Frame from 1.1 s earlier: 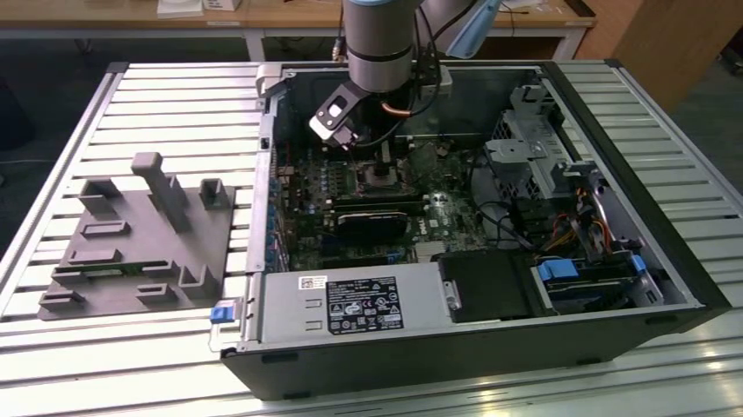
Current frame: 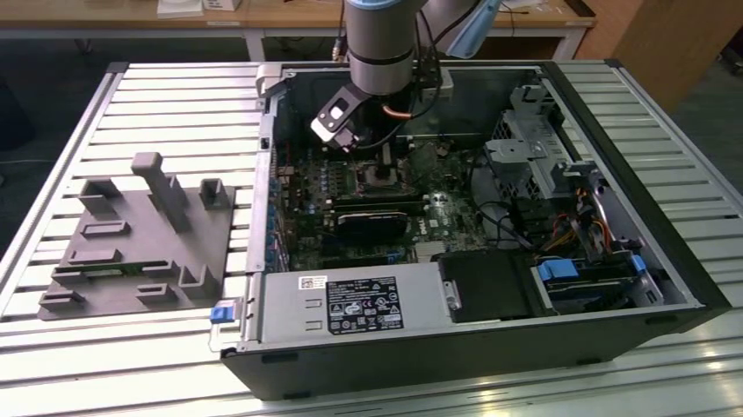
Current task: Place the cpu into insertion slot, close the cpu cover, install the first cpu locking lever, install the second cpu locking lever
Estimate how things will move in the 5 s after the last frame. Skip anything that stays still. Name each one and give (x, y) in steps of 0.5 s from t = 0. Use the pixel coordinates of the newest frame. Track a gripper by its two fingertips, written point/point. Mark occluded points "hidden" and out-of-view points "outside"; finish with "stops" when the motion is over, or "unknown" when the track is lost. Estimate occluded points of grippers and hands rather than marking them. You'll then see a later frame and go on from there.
gripper: (383, 182)/(383, 181) (383, 182)/(383, 182) (383, 183)/(383, 182) (383, 183)/(383, 183) (383, 183)/(383, 183) (384, 183)/(383, 182) (384, 179)/(384, 179) (384, 173)/(384, 173) (385, 166)/(385, 166) (386, 160)/(386, 160) (386, 159)/(386, 159)

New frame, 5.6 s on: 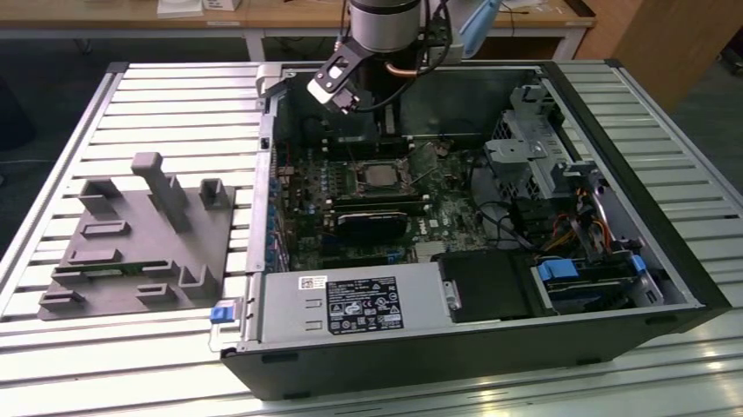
gripper: (386, 159)/(386, 158) (388, 159)/(388, 158) (390, 159)/(390, 158) (392, 158)/(392, 158) (394, 158)/(394, 158) (396, 158)/(396, 158) (397, 158)/(397, 158) stops

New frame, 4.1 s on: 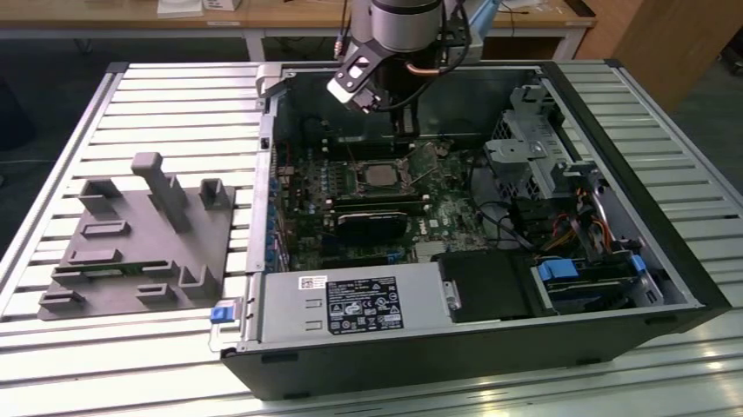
gripper: (401, 158)/(401, 158) (402, 158)/(402, 158) (403, 158)/(403, 157) (405, 158)/(404, 157) (406, 158)/(406, 157) (406, 158)/(406, 157) (408, 157)/(408, 157) (410, 157)/(410, 157) (415, 157)/(415, 157) (420, 157)/(420, 156) (424, 156)/(424, 156)

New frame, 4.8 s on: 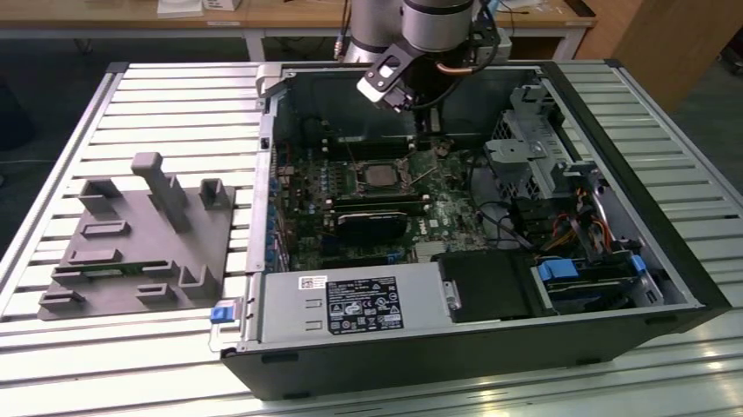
gripper: (422, 157)/(422, 156) (426, 156)/(426, 156) (430, 156)/(430, 156) (434, 156)/(434, 156) (438, 156)/(438, 155) (443, 155)/(443, 155) (447, 156)/(447, 155) (447, 159)/(447, 159) stops

